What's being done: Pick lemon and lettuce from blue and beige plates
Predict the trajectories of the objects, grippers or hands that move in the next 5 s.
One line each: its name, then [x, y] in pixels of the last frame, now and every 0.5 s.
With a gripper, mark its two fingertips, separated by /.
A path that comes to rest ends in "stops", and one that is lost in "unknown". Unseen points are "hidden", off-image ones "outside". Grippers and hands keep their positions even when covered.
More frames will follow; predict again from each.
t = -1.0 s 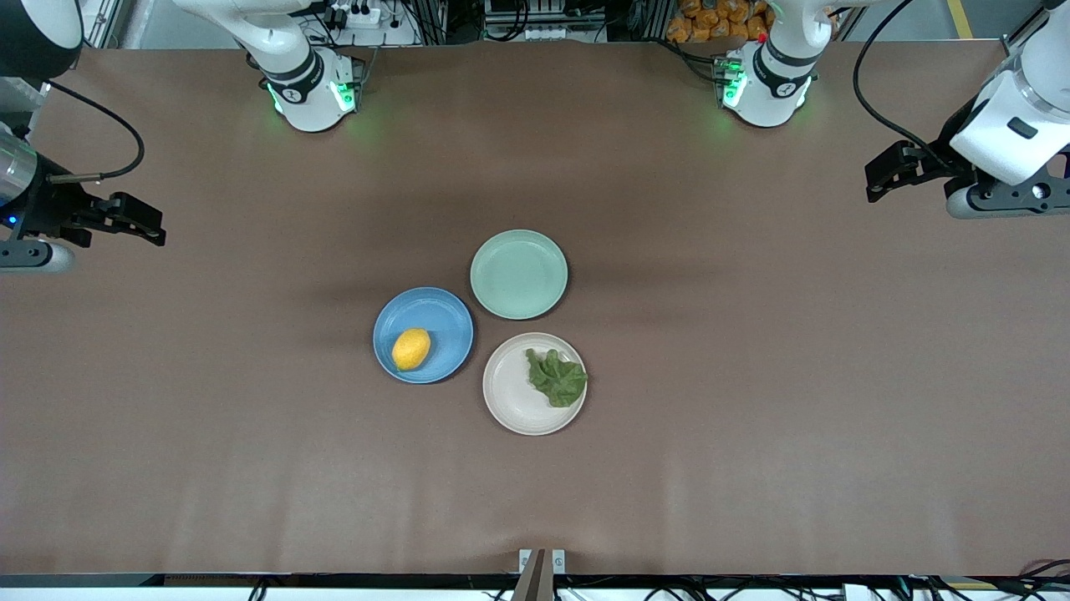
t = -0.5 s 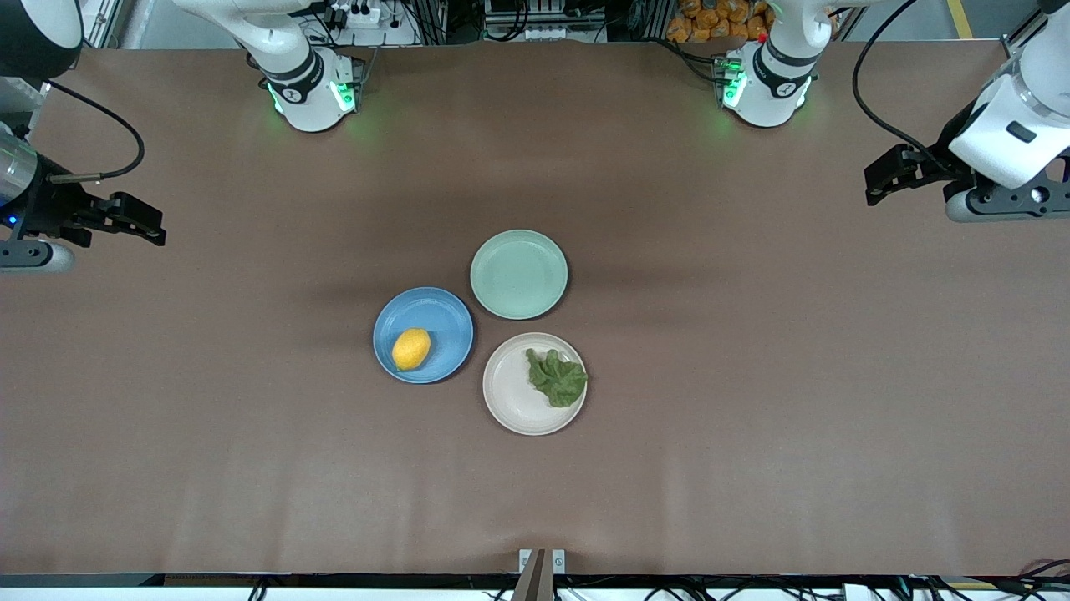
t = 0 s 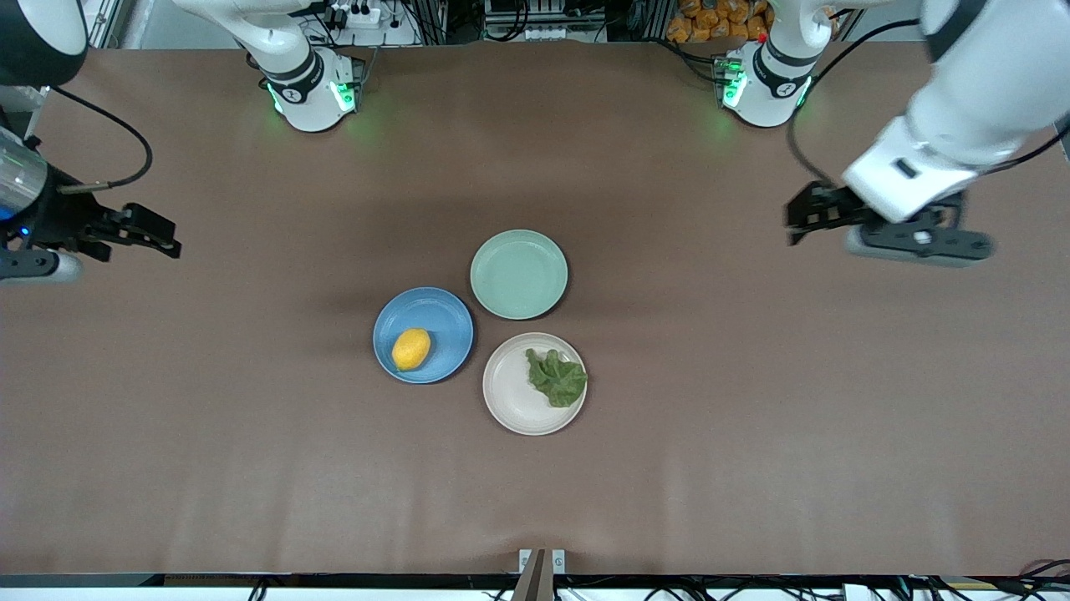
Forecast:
yellow lemon: [411, 349] [411, 349] [411, 349] [411, 349] [411, 349] [414, 350] [355, 337] [320, 333] [289, 329] [266, 330] [266, 331]
green lettuce leaf: [557, 377] [557, 377] [557, 377] [557, 377] [557, 377] [557, 379] [555, 382] [579, 384] [604, 385] [679, 390] [799, 402]
robot's left gripper: [787, 243]/[856, 252] [606, 295]/[665, 297] [507, 334]/[556, 339] [515, 353]/[560, 365] [514, 358]/[557, 373] [518, 358]/[560, 373] [524, 362]/[559, 374] [543, 373]/[548, 375] [574, 376]/[576, 376] [674, 368]/[676, 368] [797, 393]/[806, 394]
robot's right gripper: [115, 257]/[179, 253] [226, 289]/[279, 297] [351, 326]/[395, 344] [385, 338]/[425, 356] [398, 339]/[436, 357] [408, 342]/[433, 354] [347, 329]/[376, 338] [254, 328]/[282, 331] [256, 327]/[282, 327] [239, 324]/[279, 323] [122, 311]/[172, 311]

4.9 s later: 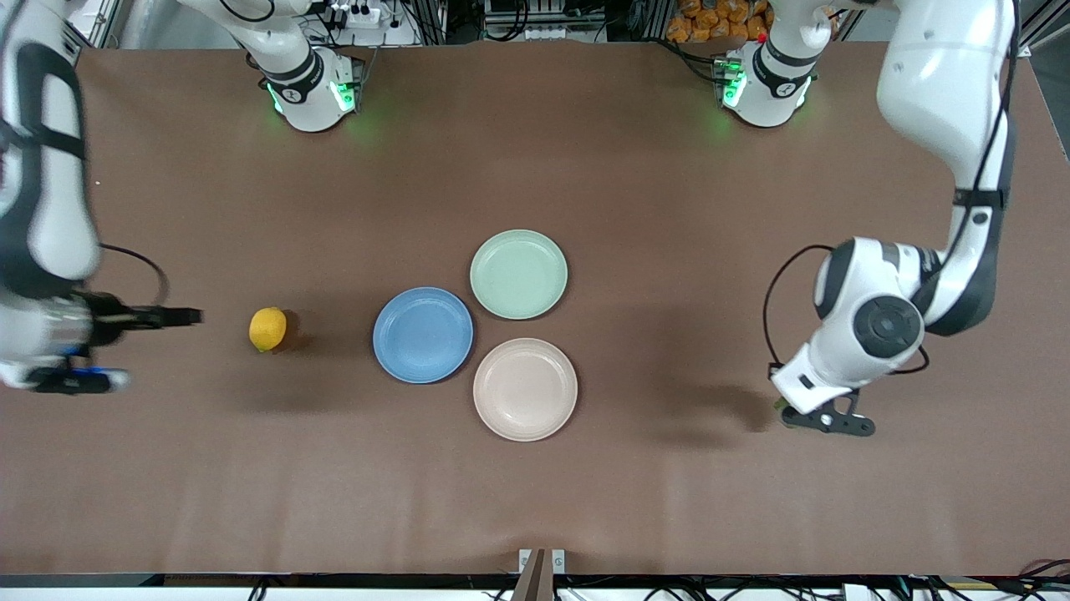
robot's left gripper: [792, 390]/[794, 390] [776, 398]/[804, 403] [803, 363]/[865, 371] [858, 265]/[937, 270] [866, 237]/[943, 233] [883, 218]/[959, 214] [886, 210]/[961, 207] [895, 210]/[969, 206] [896, 215]/[968, 210] [885, 228]/[955, 223] [887, 226]/[957, 221]
robot's right gripper: [153, 317]/[201, 316] [47, 282]/[110, 282] [24, 247]/[95, 245] [58, 249]/[126, 246] [69, 241]/[136, 238] [75, 235]/[142, 233] [78, 236]/[144, 233] [85, 236]/[151, 235] stops

